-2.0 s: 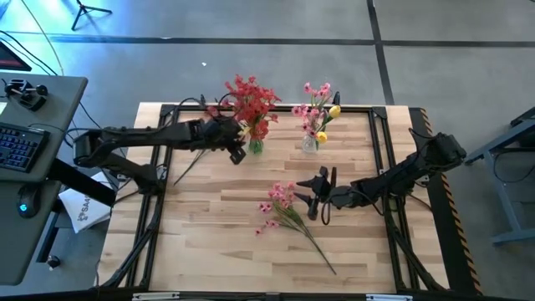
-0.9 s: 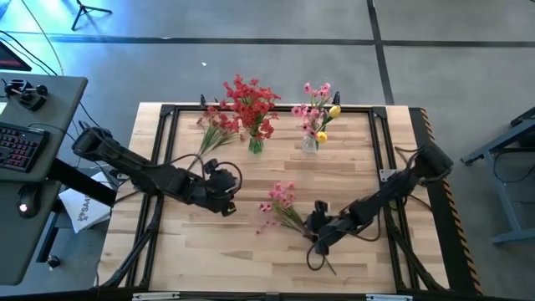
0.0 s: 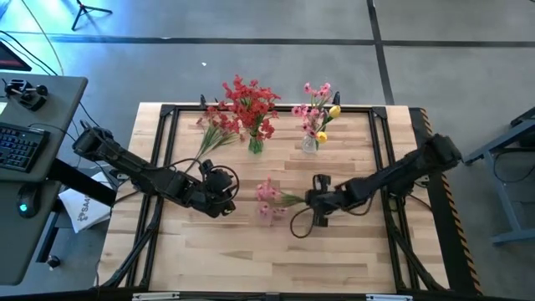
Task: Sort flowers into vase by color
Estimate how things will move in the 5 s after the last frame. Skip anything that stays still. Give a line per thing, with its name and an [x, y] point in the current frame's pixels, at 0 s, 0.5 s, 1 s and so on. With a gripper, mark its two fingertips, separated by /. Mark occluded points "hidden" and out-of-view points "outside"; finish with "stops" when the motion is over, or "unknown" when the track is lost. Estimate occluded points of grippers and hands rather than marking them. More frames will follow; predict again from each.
pink flower bunch: [283, 201] [288, 190] [307, 220] [295, 226] [301, 220] [307, 205] [302, 202] [298, 196] [311, 158] [319, 125] [320, 119]
robot's left gripper: [233, 177]/[237, 184] [238, 189]/[240, 196] [274, 198]/[273, 207] [292, 206]/[291, 215] [289, 205]/[289, 205] [277, 188]/[277, 188] [278, 188]/[278, 188] [270, 187]/[271, 188] [259, 179]/[261, 186] [260, 179]/[261, 186] [265, 184]/[266, 191]
robot's right gripper: [308, 201]/[308, 201] [304, 193]/[304, 193] [297, 206]/[297, 206] [288, 212]/[288, 212] [283, 208]/[283, 204] [287, 204]/[288, 188] [275, 193]/[278, 181] [277, 188]/[277, 188] [322, 138]/[322, 138] [322, 120]/[322, 120] [314, 126]/[314, 126]

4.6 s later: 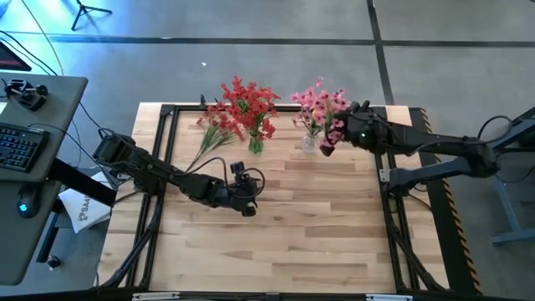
pink flower bunch: [321, 118] [320, 119] [318, 121] [318, 123] [319, 125] [319, 127] [315, 124] [308, 122] [302, 115] stops
yellow tulip: hidden hidden [341, 112] [341, 115] [342, 121] [343, 126] [353, 118] [348, 126] [345, 130] [350, 128] [360, 128]
robot's left gripper: [260, 180]/[262, 186] [265, 185]/[266, 192] [265, 188]/[266, 195] [265, 188]/[266, 194] [265, 187]/[267, 194] [265, 186]/[266, 193] [265, 186]/[266, 193] [265, 186]/[266, 193] [265, 187]/[266, 193] [288, 185]/[289, 192] [304, 167]/[304, 175]
robot's right gripper: [320, 120]/[320, 120] [313, 128]/[313, 128] [316, 131]/[322, 121] [327, 128]/[332, 121] [325, 133]/[329, 125] [331, 152]/[337, 141] [338, 143]/[342, 132] [331, 154]/[334, 142] [331, 169]/[335, 154] [336, 162]/[337, 145] [356, 170]/[355, 154]

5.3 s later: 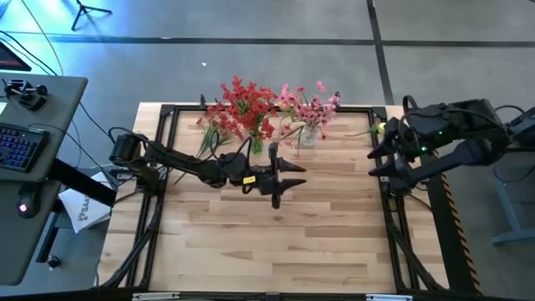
yellow tulip: [372, 130] [326, 187] [318, 191] [318, 191] [316, 200] [313, 196] [300, 185] [301, 181] [300, 183] [304, 163] [311, 137]
robot's left gripper: [306, 170]/[306, 179] [306, 181]/[305, 194] [306, 187]/[305, 198] [307, 187]/[307, 191] [307, 193]/[307, 193] [299, 187]/[299, 187] [287, 182]/[287, 182] [290, 184]/[290, 184] [290, 184]/[290, 184] [284, 178]/[285, 184] [283, 178]/[284, 185]
robot's right gripper: [367, 174]/[367, 159] [341, 235]/[330, 215] [329, 239]/[320, 218] [328, 239]/[319, 218] [328, 233]/[324, 224] [329, 224]/[328, 222] [323, 204]/[323, 198] [302, 200]/[302, 184] [287, 190]/[289, 181] [309, 161]/[309, 161] [325, 116]/[325, 116]

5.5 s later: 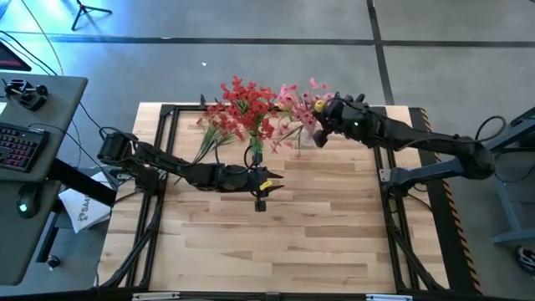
yellow tulip: [317, 112] [314, 121] [320, 124] stops
red flower bunch: [214, 135] [214, 135] [214, 135] [214, 135] [214, 135] [214, 135] [214, 138] [215, 152] [230, 161] [225, 157] [226, 175]
robot's left gripper: [283, 178]/[284, 185] [284, 179]/[284, 186] [283, 182]/[283, 189] [250, 188]/[250, 195] [203, 166]/[207, 171] [196, 154]/[204, 161] [195, 160]/[196, 161] [193, 178]/[193, 178] [217, 191]/[217, 191] [237, 183]/[237, 183] [256, 193]/[256, 193]
robot's right gripper: [314, 113]/[314, 113] [309, 125]/[313, 120] [325, 133]/[331, 120] [329, 172]/[327, 155] [312, 201]/[312, 186] [308, 207]/[309, 192] [307, 206]/[309, 192] [307, 206]/[309, 191] [307, 206]/[309, 191] [306, 207]/[307, 191] [266, 211]/[268, 195]

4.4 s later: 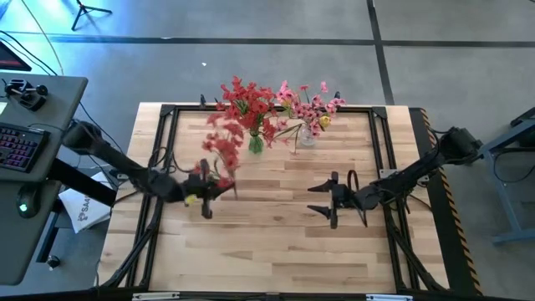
red flower bunch: [225, 153] [225, 171] [230, 179] [236, 176] [240, 174] [228, 171] [229, 172] [231, 174] [231, 170] [226, 146] [227, 127]
robot's left gripper: [234, 184]/[234, 184] [254, 192]/[254, 192] [256, 193]/[256, 193] [256, 190]/[256, 190] [256, 191]/[256, 191] [256, 189]/[256, 192] [254, 187]/[253, 197] [260, 188]/[259, 199] [257, 178]/[257, 178] [242, 141]/[242, 141] [243, 126]/[243, 126]
robot's right gripper: [307, 206]/[308, 191] [274, 212]/[275, 195] [263, 205]/[265, 197] [261, 198]/[261, 197] [257, 201]/[258, 193] [261, 193]/[261, 192] [258, 195]/[258, 195] [259, 196]/[259, 196] [262, 194]/[263, 192] [270, 197]/[272, 189] [299, 179]/[304, 173]

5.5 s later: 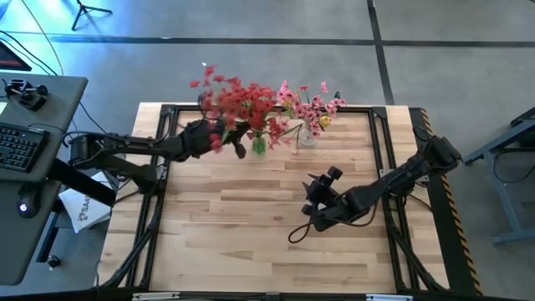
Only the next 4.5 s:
red flower bunch: [228, 108] [248, 110] [255, 120] [250, 125] [246, 128] [241, 131] [239, 132] [243, 129] stops
green vase with red flowers: [258, 144] [259, 145] [258, 150] [253, 155] [252, 158] [252, 158] [252, 158] [252, 158] [254, 156] [255, 155]
robot's left gripper: [252, 123]/[252, 123] [259, 127]/[259, 127] [257, 134]/[259, 137] [249, 140]/[252, 146] [246, 144]/[249, 155] [230, 141]/[233, 157] [235, 143]/[239, 155] [246, 135]/[249, 144] [252, 139]/[252, 139] [252, 139]/[252, 139]

